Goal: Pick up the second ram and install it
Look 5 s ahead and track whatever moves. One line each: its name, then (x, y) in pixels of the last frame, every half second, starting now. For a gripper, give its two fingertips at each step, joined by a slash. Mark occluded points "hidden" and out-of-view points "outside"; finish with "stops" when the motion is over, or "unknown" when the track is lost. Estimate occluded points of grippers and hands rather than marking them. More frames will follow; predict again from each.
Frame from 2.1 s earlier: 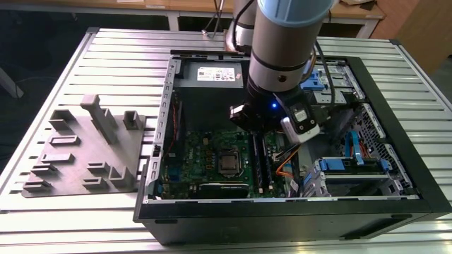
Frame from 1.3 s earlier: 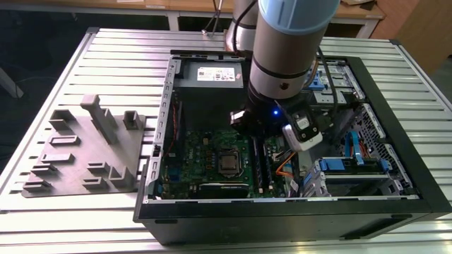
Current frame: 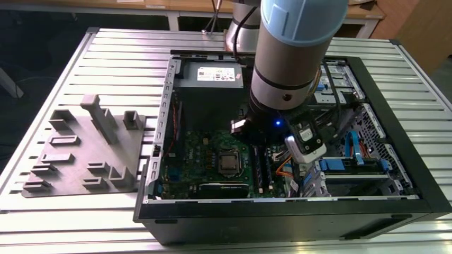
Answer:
gripper: (262, 151)/(262, 151) (262, 153)/(262, 153) (262, 155)/(262, 155) (263, 157)/(263, 157) (263, 158)/(263, 158) (263, 160)/(263, 160) (263, 161)/(263, 161) (264, 161)/(264, 161) (265, 162)/(265, 162) stops

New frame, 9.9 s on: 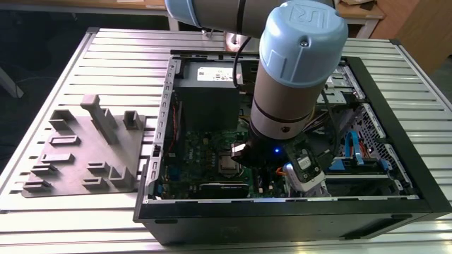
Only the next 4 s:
gripper: (261, 171)/(261, 171) (261, 171)/(261, 171) (261, 171)/(261, 171) (261, 171)/(261, 171) (262, 170)/(262, 170) (263, 167)/(263, 167) (264, 165)/(264, 165) (264, 164)/(264, 164) (263, 159)/(263, 159)

